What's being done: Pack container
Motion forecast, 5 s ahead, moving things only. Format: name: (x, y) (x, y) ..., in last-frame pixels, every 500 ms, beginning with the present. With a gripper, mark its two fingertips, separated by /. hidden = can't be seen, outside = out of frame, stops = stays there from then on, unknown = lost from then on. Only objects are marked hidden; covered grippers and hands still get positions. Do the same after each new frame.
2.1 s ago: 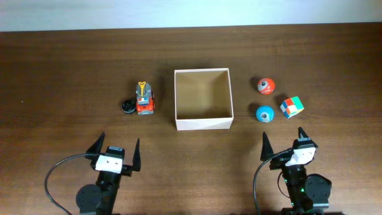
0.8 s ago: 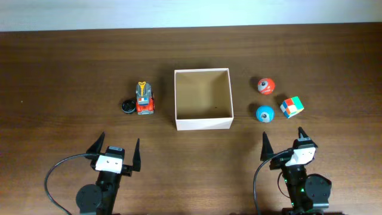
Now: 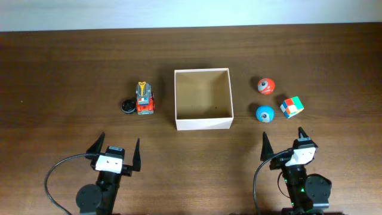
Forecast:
robot's right gripper: (265, 133)/(295, 129) (265, 133)/(295, 129) (265, 133)/(295, 129) (265, 133)/(295, 129) (265, 133)/(295, 129) (265, 133)/(295, 129) (265, 133)/(295, 129) (265, 133)/(295, 129) (263, 133)/(294, 128) (258, 135)/(288, 124) (267, 132)/(300, 122)

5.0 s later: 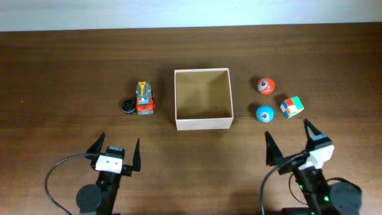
blue eyeball ball: (265, 114) (265, 114) (265, 114) (265, 114) (265, 114) (265, 114) (265, 114) (265, 114) (263, 112) (252, 94) (244, 81)
robot's right gripper: (267, 132)/(300, 122) (272, 150)/(309, 138) (279, 118)/(315, 115) (269, 97)/(300, 98) (254, 104)/(280, 107) (249, 111)/(275, 113) (250, 115)/(277, 117) (253, 113)/(275, 115) (257, 112)/(271, 112) (262, 112)/(270, 113) (224, 81)/(233, 79)

